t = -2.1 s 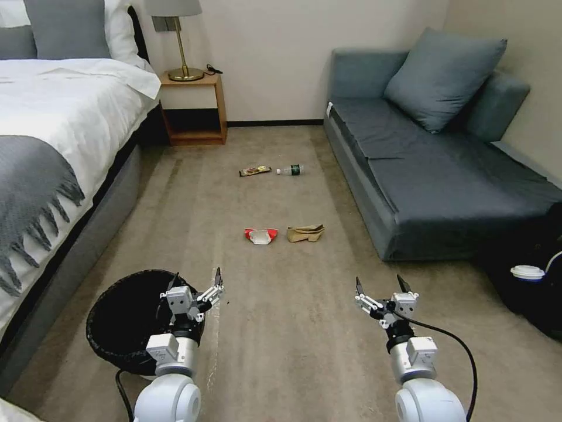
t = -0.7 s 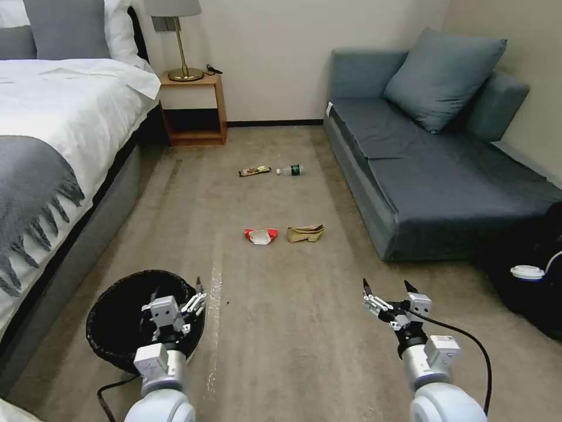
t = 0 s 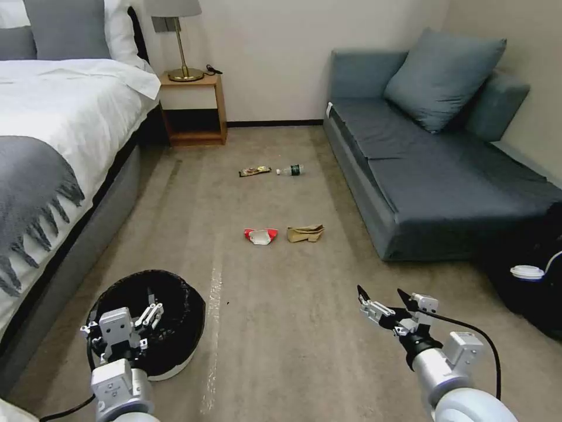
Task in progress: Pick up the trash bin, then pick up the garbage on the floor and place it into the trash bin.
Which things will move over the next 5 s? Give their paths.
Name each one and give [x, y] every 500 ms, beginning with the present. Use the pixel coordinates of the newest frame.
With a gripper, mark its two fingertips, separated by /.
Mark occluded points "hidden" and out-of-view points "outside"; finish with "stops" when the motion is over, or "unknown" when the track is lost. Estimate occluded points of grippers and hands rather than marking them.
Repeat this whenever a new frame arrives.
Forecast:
trash bin with black liner: [146, 324] [146, 324] [146, 324] [147, 325] [150, 327] [140, 321] [109, 323] [98, 322] [100, 319] stops
robot's left gripper: [103, 304]/[147, 290] [67, 311]/[112, 298] [63, 328]/[105, 318] [76, 333]/[113, 323] [101, 326]/[114, 323] [85, 320]/[86, 320] [62, 311]/[62, 311] [59, 305]/[59, 305] [62, 299]/[62, 299] [69, 299]/[70, 299] [70, 300]/[70, 300]
robot's right gripper: [399, 291]/[361, 286] [396, 287]/[358, 282] [394, 284]/[357, 279] [395, 281]/[357, 276] [394, 278]/[357, 273] [394, 279]/[357, 272] [392, 276]/[356, 270] stops

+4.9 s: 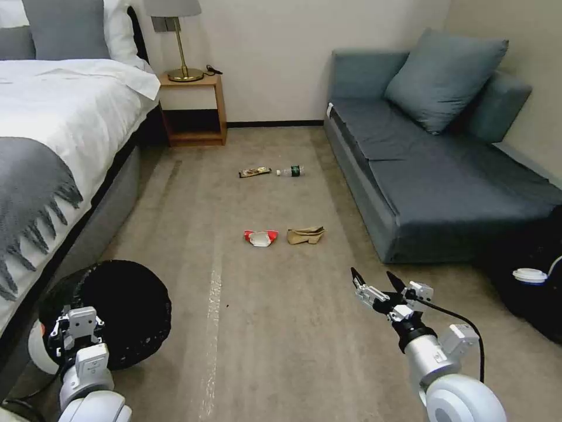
trash bin with black liner: [102, 317] [102, 316] [100, 316] [102, 315] [101, 312] [101, 310] [107, 309] [119, 304] [117, 301] [111, 299] [112, 299]
red and white wrapper: [261, 237] [261, 245] [260, 257] [259, 272] [258, 289] [257, 311] [255, 336] [255, 343] stops
crumpled brown paper bag: [306, 236] [307, 244] [308, 255] [309, 270] [311, 287] [313, 310] [316, 335] [317, 342] stops
yellow snack wrapper: [255, 172] [256, 177] [254, 183] [253, 190] [251, 199] [250, 210] [250, 222] stops
robot's left gripper: [70, 300]/[70, 300] [70, 299]/[70, 299] [68, 300]/[68, 300] [69, 298]/[70, 298] [69, 296]/[70, 296] [69, 295]/[69, 295] [76, 294]/[76, 294] [87, 290]/[87, 290] [90, 280]/[90, 280] [79, 280]/[79, 280] [79, 282]/[80, 282]
robot's right gripper: [389, 274]/[354, 270] [387, 273]/[353, 269] [386, 275]/[352, 271] [386, 274]/[352, 270] [385, 275]/[351, 271] [384, 275]/[350, 272] [383, 277]/[349, 273] [376, 276]/[342, 276] [317, 267]/[293, 290] [261, 293]/[246, 323] [249, 313]/[238, 345]

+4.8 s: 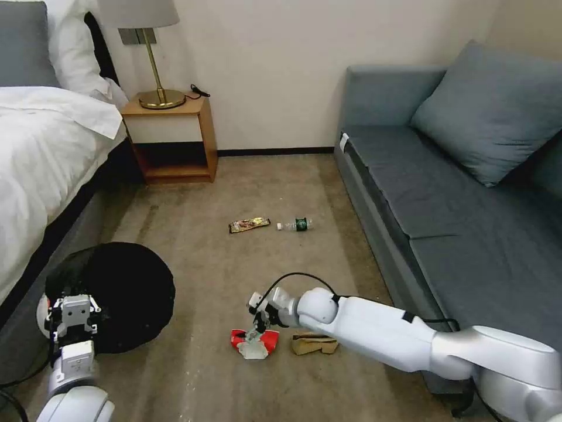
trash bin with black liner: [107, 298] [119, 300] [119, 303] [117, 305] [113, 307] [123, 302] [149, 293] [168, 288] [165, 289] stops
red and white wrapper: [255, 343] [255, 343] [254, 343] [253, 336] [252, 328] [237, 291] [211, 264] [190, 279] [178, 291] [168, 302] [168, 304]
robot's left gripper: [73, 280]/[73, 280] [81, 284]/[82, 284] [82, 288]/[82, 288] [79, 289]/[79, 289] [75, 292]/[75, 292] [78, 291]/[78, 291] [119, 282]/[119, 282] [134, 276]/[134, 276] [135, 277]/[136, 277] [127, 278]/[127, 278] [126, 281]/[127, 281]
robot's right gripper: [248, 305]/[236, 335] [254, 318]/[244, 348] [258, 325]/[250, 348] [253, 331]/[251, 338] [252, 329]/[251, 331] [248, 276]/[247, 277] [207, 262]/[205, 263] [195, 277]/[194, 278] [196, 270]/[185, 283] [237, 255]/[219, 281] [316, 297]/[310, 328]

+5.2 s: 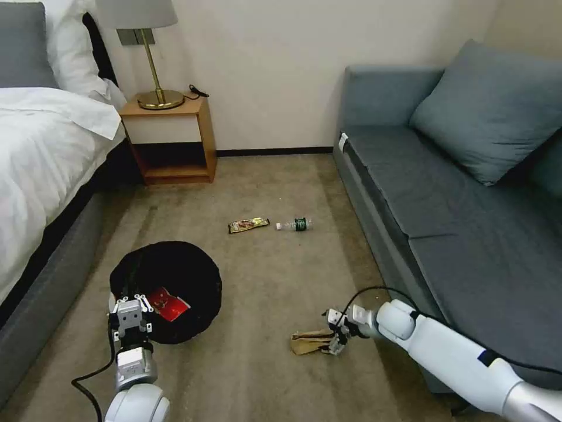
trash bin with black liner: [165, 293] [165, 294] [165, 295] [166, 295] [168, 295] [171, 295] [173, 296] [171, 296] [165, 293] [153, 293] [151, 296]
red and white wrapper: [168, 304] [167, 305] [167, 306] [168, 304] [170, 305] [173, 306] [174, 306] [170, 306] [163, 304] [151, 306] [149, 308]
crumpled brown paper bag: [317, 342] [316, 340] [314, 338] [301, 313] [235, 244] [186, 279] [185, 282] [186, 292] [179, 301] [169, 301] [167, 304]
robot's left gripper: [130, 280]/[130, 280] [133, 283]/[133, 283] [132, 284]/[132, 284] [132, 282]/[132, 282] [133, 282]/[133, 282] [136, 282]/[137, 282] [138, 283]/[138, 283] [137, 285]/[137, 285] [130, 281]/[130, 281] [112, 283]/[113, 283] [112, 287]/[113, 286]
robot's right gripper: [323, 314]/[319, 345] [330, 325]/[326, 351] [324, 335]/[323, 344] [310, 318]/[309, 320] [245, 255]/[244, 256] [198, 287]/[197, 289] [200, 286]/[194, 294] [202, 278]/[186, 301] [229, 235]/[205, 256] [313, 232]/[287, 240] [321, 247]/[296, 253]

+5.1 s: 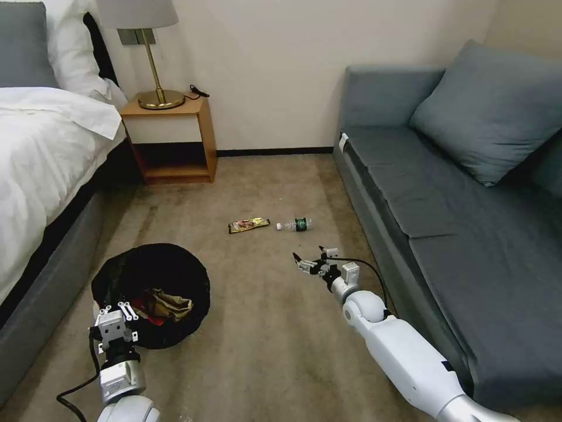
yellow snack wrapper: [249, 225] [248, 229] [248, 238] [247, 251] [246, 266] [244, 283] [242, 303] [240, 323] stops
robot's right gripper: [321, 247]/[295, 253] [322, 248]/[297, 254] [322, 247]/[297, 254] [321, 248]/[296, 254] [320, 248]/[296, 254] [318, 251]/[294, 257] [318, 252]/[294, 259] [315, 254]/[291, 264] [291, 264]/[272, 284] [261, 268]/[250, 294] [251, 290]/[245, 318]

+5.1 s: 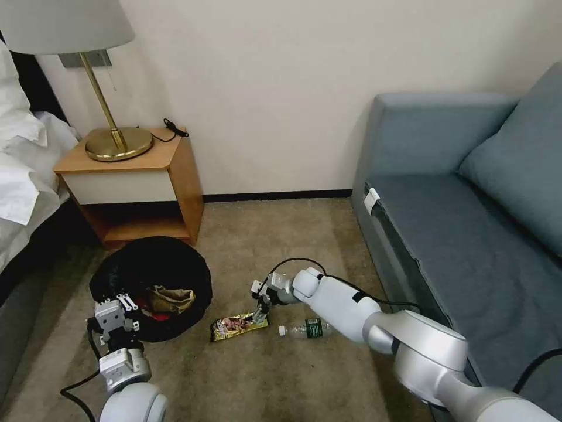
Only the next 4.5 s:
trash bin with black liner: [151, 289] [145, 293] [144, 293] [144, 294] [144, 294] [145, 295] [136, 293] [129, 292] [131, 294] [136, 296]
red and white wrapper: [155, 304] [148, 308] [148, 308] [148, 308] [148, 309] [149, 309] [142, 308] [136, 307] [138, 308] [142, 310]
crumpled brown paper bag: [171, 300] [166, 303] [165, 303] [164, 303] [165, 304] [166, 305] [158, 302] [151, 301] [154, 302] [158, 305]
yellow snack wrapper: [240, 326] [240, 326] [239, 327] [239, 327] [238, 324] [238, 319] [229, 317] [234, 320] [246, 314] [261, 307]
robot's left gripper: [111, 281]/[111, 281] [104, 286]/[104, 286] [104, 287]/[104, 287] [103, 288]/[103, 288] [105, 287]/[105, 287] [105, 289]/[105, 289] [94, 288]/[94, 288] [84, 288]/[84, 288] [85, 290]/[86, 290] [92, 291]/[92, 291]
robot's right gripper: [251, 291]/[244, 319] [255, 301]/[248, 328] [263, 306]/[257, 333] [265, 313]/[260, 334] [263, 321]/[262, 327] [262, 323]/[262, 325] [250, 324]/[250, 326] [254, 325]/[254, 327] [269, 313]/[269, 315] [283, 307]/[283, 308]

